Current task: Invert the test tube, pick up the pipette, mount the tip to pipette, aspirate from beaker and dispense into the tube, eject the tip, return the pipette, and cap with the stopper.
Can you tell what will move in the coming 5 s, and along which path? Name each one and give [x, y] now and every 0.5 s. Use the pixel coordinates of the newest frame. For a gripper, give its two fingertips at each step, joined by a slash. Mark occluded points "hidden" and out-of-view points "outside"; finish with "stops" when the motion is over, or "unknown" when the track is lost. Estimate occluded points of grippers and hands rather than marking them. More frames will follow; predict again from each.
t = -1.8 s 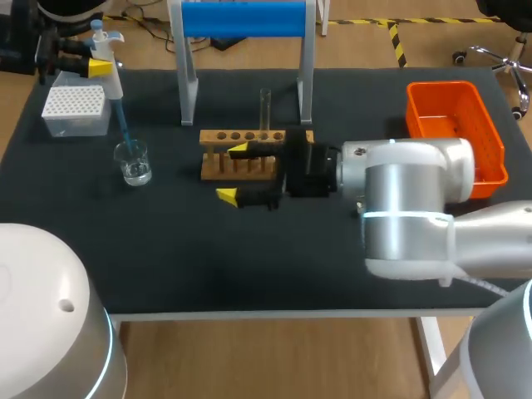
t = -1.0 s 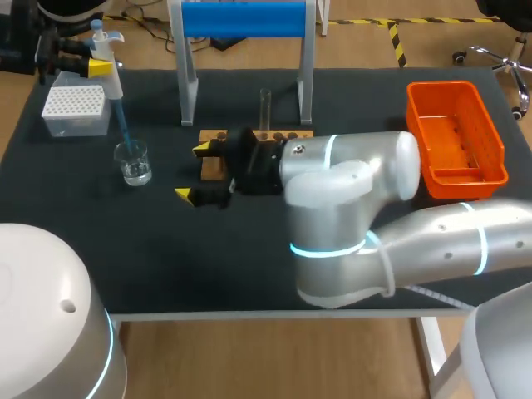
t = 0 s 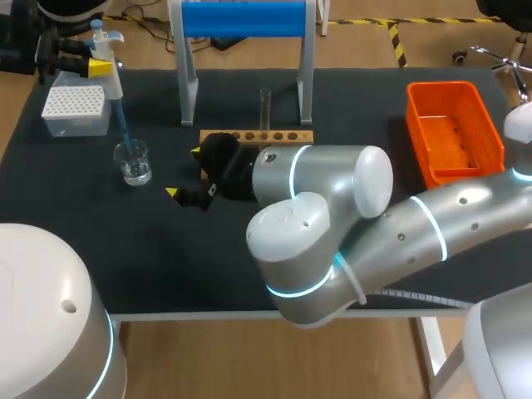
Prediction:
white pipette with blue tip: [111, 78] [111, 78] [111, 83] [113, 90] [114, 96] [112, 102] stops
robot's left gripper: [113, 56]/[112, 65] [113, 57]/[112, 65] [114, 62]/[113, 70] [116, 74]/[115, 82] [117, 77]/[116, 85] [111, 82]/[111, 90] [114, 84]/[114, 92] stops
robot's right gripper: [167, 190]/[189, 157] [167, 191]/[190, 157] [166, 191]/[189, 158] [165, 192]/[189, 158] [165, 192]/[188, 158] [165, 192]/[188, 158] [165, 192]/[188, 159] [165, 192]/[188, 159] [164, 192]/[188, 159] [159, 184]/[183, 149] [171, 168]/[195, 131]

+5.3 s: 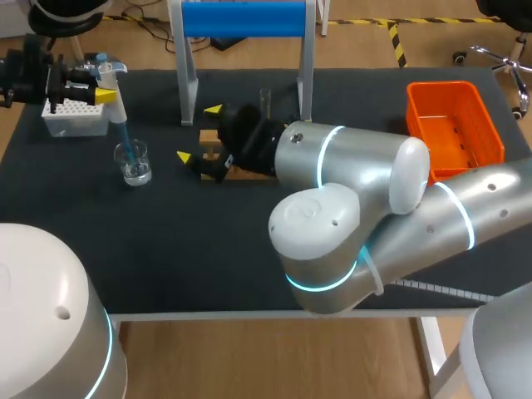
robot's right gripper: [178, 154]/[202, 117] [176, 118]/[202, 84] [164, 98]/[187, 65] [155, 78]/[172, 47] [144, 61]/[153, 36] [135, 45]/[136, 41] [119, 50]/[119, 50] [96, 48]/[96, 48] [91, 47]/[91, 47] [95, 53]/[95, 53] [97, 57]/[97, 57]

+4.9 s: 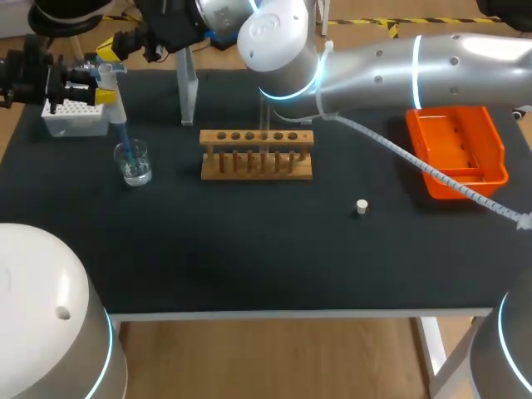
robot's right gripper: [97, 56]/[97, 56] [100, 63]/[100, 63] [99, 62]/[99, 62] [95, 53]/[95, 53] [92, 53]/[92, 53] [94, 55]/[94, 55] [98, 63]/[98, 63] [100, 65]/[100, 65] [101, 48]/[103, 41] [150, 52]/[156, 22] [222, 57]/[221, 24]

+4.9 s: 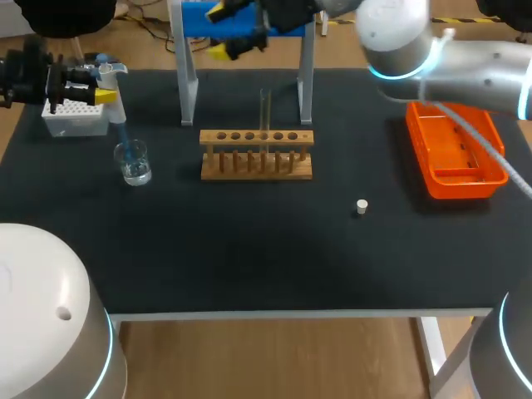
robot's right gripper: [208, 55]/[208, 23] [267, 69]/[264, 37] [277, 82]/[276, 49] [277, 82]/[276, 49] [284, 91]/[281, 60] [286, 107]/[279, 77] [279, 117]/[270, 88] [273, 124]/[265, 96] [267, 127]/[259, 98] [263, 129]/[254, 101] [259, 132]/[251, 104]

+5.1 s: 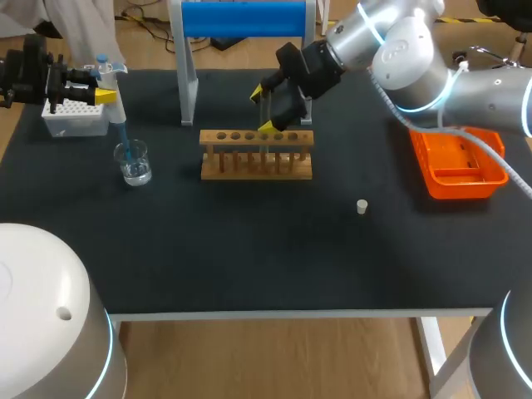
white pipette with blue tip: [114, 105] [114, 105] [114, 105] [114, 105] [115, 104] [118, 97] [120, 89] [127, 70] [144, 42] [188, 13] [228, 3]
robot's left gripper: [117, 85]/[116, 93] [117, 85]/[116, 93] [117, 85]/[116, 93] [117, 85]/[116, 93] [117, 85]/[116, 93] [121, 77]/[121, 85] [124, 69]/[124, 78] [128, 53]/[129, 62] [146, 17]/[147, 26] outside outside

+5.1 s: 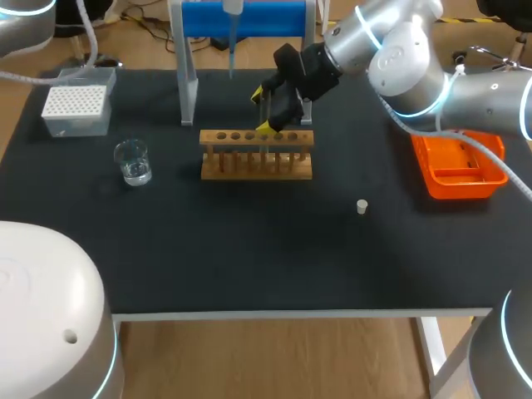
white pipette with blue tip: [234, 3] [247, 3] [255, 2] [260, 2] [260, 2] [260, 2] [260, 2] [260, 2] [263, 1] [268, 2] [271, 5]

